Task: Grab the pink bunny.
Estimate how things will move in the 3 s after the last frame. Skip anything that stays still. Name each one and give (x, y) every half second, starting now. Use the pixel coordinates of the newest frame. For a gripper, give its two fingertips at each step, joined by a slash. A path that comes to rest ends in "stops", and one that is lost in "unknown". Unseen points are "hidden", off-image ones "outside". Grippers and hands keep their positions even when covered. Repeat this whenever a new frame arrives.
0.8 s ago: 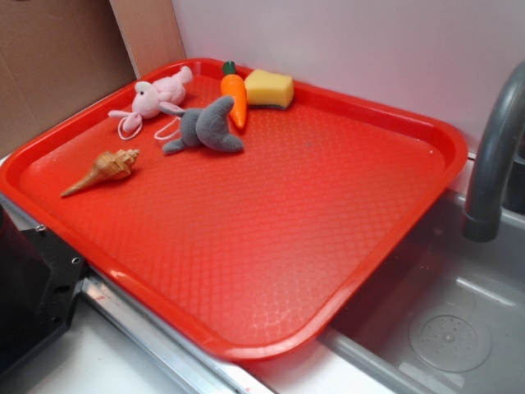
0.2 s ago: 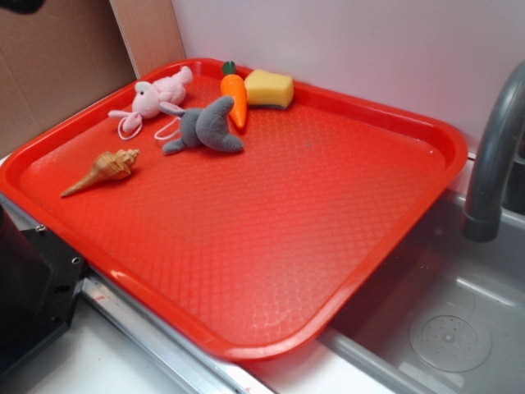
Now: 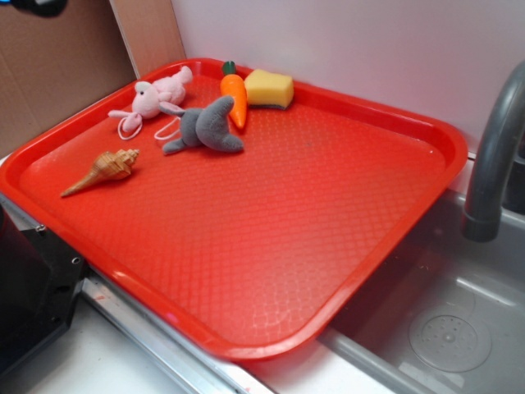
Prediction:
pink plush bunny: (153, 98) (153, 98) (153, 98) (158, 96) (162, 94) (144, 69) (117, 28)
robot's right gripper: (11, 8)/(51, 16) (66, 38)/(105, 46) (105, 68)/(146, 78) (138, 92)/(175, 104) (153, 97)/(180, 107) (141, 93)/(168, 102) (118, 44)/(145, 46)

